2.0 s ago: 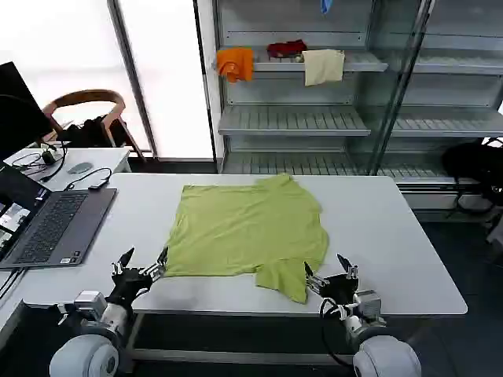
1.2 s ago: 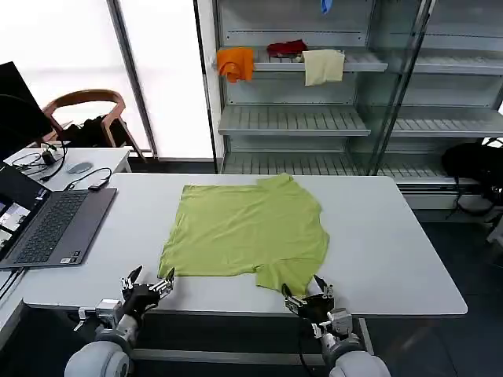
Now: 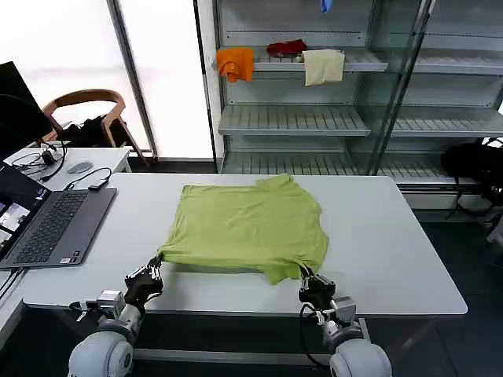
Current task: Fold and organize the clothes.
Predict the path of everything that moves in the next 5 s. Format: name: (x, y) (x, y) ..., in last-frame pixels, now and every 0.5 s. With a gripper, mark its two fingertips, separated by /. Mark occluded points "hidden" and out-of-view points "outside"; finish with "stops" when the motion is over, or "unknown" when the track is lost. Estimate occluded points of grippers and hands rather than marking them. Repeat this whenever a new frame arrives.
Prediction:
green T-shirt: (248, 226) (248, 219) (248, 216) (248, 214) (248, 213) (248, 213) (248, 213) (248, 213) (248, 215) (247, 223) (244, 233)
robot's left gripper: (161, 256)/(161, 256) (165, 236)/(165, 236) (167, 228)/(167, 228) (158, 225)/(183, 225) (155, 219)/(180, 220) (156, 225)/(182, 227) (159, 230)/(184, 232) (170, 237)/(172, 237) (169, 241)/(169, 241) (168, 247)/(168, 247) (158, 264)/(158, 264)
robot's right gripper: (304, 255)/(304, 255) (301, 232)/(301, 232) (295, 215)/(295, 215) (286, 207)/(310, 202) (297, 199)/(321, 195) (307, 203)/(332, 199) (314, 222)/(337, 218) (322, 233)/(322, 233) (320, 235)/(320, 235) (322, 240)/(322, 240) (321, 258)/(321, 258)

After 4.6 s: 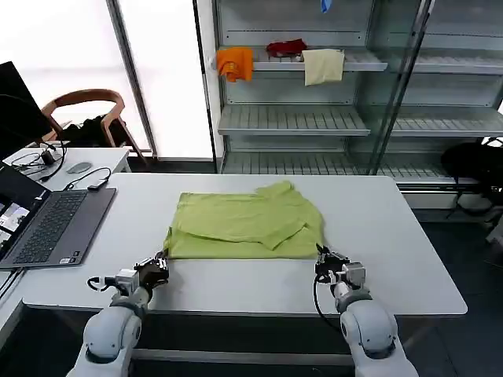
green T-shirt: (247, 225) (243, 235) (240, 246) (237, 252) (237, 252) (237, 251) (236, 251) (236, 251) (235, 253) (234, 256) (233, 260)
robot's left gripper: (167, 250)/(167, 250) (150, 266)/(160, 267) (130, 273)/(161, 276) (127, 241)/(157, 243) (149, 214)/(174, 216) (157, 213)/(180, 216) (170, 219)/(171, 219) (171, 221)/(171, 221) (164, 214)/(164, 214) (164, 218)/(164, 218) (158, 234)/(158, 234)
robot's right gripper: (321, 242)/(321, 242) (319, 263)/(321, 262) (311, 270)/(340, 264) (302, 230)/(329, 225) (289, 203)/(312, 200) (279, 198)/(300, 195) (288, 202)/(288, 202) (285, 203)/(285, 203) (278, 196)/(278, 196) (286, 208)/(286, 208) (291, 226)/(291, 226)

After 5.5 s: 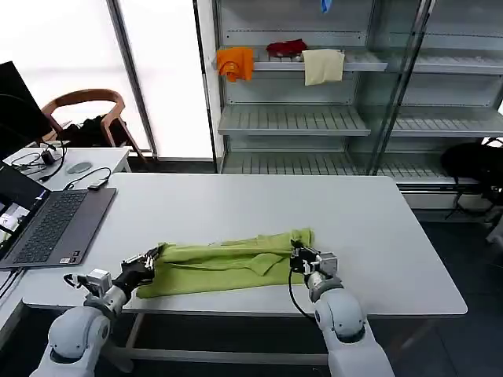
green T-shirt: (233, 265) (234, 265) (234, 265) (234, 265) (229, 265) (202, 260) (176, 255) (173, 253) (185, 254) (195, 256) (197, 257)
robot's left gripper: (149, 245)/(173, 250) (142, 245)/(167, 250) (135, 253)/(161, 252) (147, 260)/(156, 259) (156, 263)/(156, 263) (153, 258)/(153, 258) (118, 236)/(118, 236) (97, 212)/(97, 212) (180, 223)/(180, 223) (216, 236)/(216, 236) (218, 238)/(244, 245)
robot's right gripper: (284, 238)/(309, 234) (300, 237)/(325, 232) (303, 215)/(329, 211) (301, 211)/(328, 208) (299, 210)/(325, 207) (301, 210)/(327, 207) (307, 208)/(334, 206) (306, 213)/(332, 210) (304, 220)/(330, 217) (300, 224)/(326, 221) (298, 225)/(324, 221)

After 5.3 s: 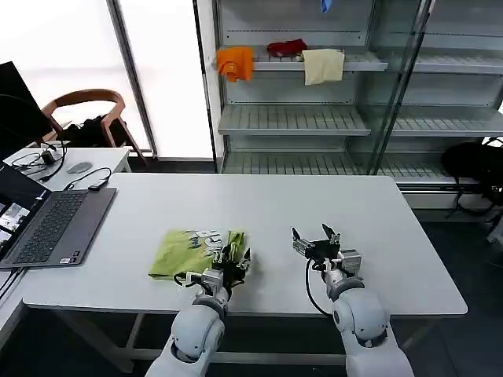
green T-shirt: (198, 258) (198, 258) (198, 258) (200, 257) (201, 257) (185, 252) (146, 240) (132, 234) (156, 235) (180, 238) (201, 245)
robot's left gripper: (227, 244)/(252, 250) (224, 234)/(250, 238) (164, 229)/(189, 230) (154, 243)/(178, 243) (165, 251)/(173, 251) (172, 253)/(172, 253) (140, 234)/(140, 234) (89, 200)/(90, 200) (137, 214)/(138, 214) (207, 230)/(208, 230) (236, 233)/(259, 245)
robot's right gripper: (298, 224)/(324, 220) (298, 223)/(324, 219) (298, 223)/(324, 219) (299, 224)/(325, 220) (299, 223)/(324, 220) (299, 222)/(324, 219) (302, 223)/(328, 219) (305, 223)/(330, 220) (314, 231)/(339, 229) (315, 230)/(340, 228) (305, 224)/(330, 221)

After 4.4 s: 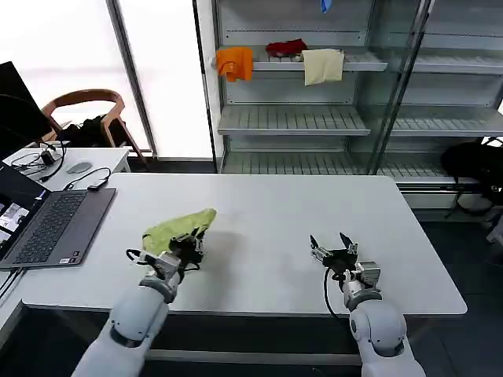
green T-shirt: (176, 236) (197, 243) (210, 247) (210, 247) (210, 247) (209, 247) (211, 240) (230, 239) (234, 241) (237, 243) (237, 243)
robot's left gripper: (196, 228)/(197, 228) (228, 231)/(251, 243) (255, 225)/(279, 236) (205, 204)/(230, 213) (172, 207)/(199, 213) (161, 208)/(189, 213) (151, 209)/(179, 213) (153, 209)/(182, 213) (155, 211)/(184, 216) (157, 213)/(185, 217) (148, 213)/(175, 215)
robot's right gripper: (316, 232)/(341, 229) (306, 225)/(332, 222) (293, 221)/(318, 219) (259, 230)/(282, 230) (248, 243)/(248, 243) (241, 245)/(241, 245) (241, 227)/(241, 227) (256, 220)/(269, 221) (267, 229)/(291, 228) (301, 232)/(326, 227) (356, 221)/(384, 215)

